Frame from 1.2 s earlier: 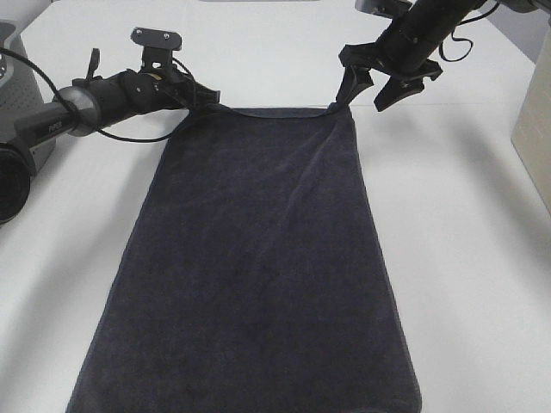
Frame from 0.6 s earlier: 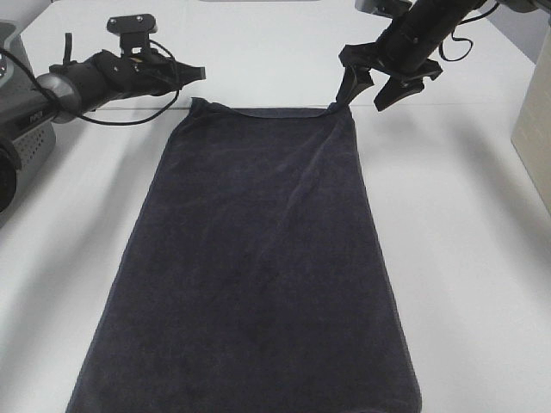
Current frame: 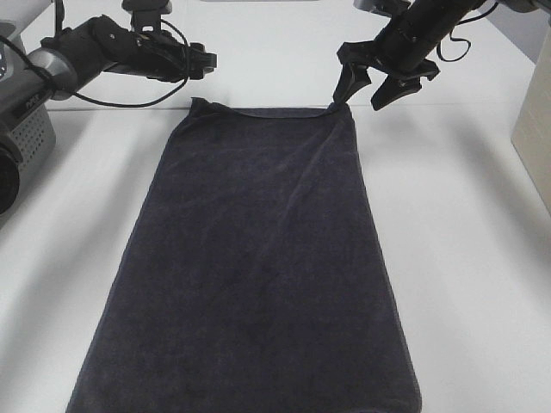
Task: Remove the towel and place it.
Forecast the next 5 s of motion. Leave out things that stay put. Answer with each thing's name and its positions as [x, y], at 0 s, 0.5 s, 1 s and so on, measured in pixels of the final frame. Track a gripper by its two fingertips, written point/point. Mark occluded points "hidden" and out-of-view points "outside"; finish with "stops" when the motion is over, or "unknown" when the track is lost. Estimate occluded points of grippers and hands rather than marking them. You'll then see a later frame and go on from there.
left gripper: [215, 59]/[210, 70] [215, 94]/[203, 109] [222, 107]/[203, 118] [204, 102]/[190, 115] [198, 97]/[188, 112] [191, 33]/[185, 43] outside outside outside outside outside
right gripper: [337, 103]/[375, 109] [335, 103]/[373, 109] [331, 103]/[370, 108] [332, 106]/[370, 111] [332, 108]/[370, 113] [356, 45]/[403, 50] outside outside outside outside outside

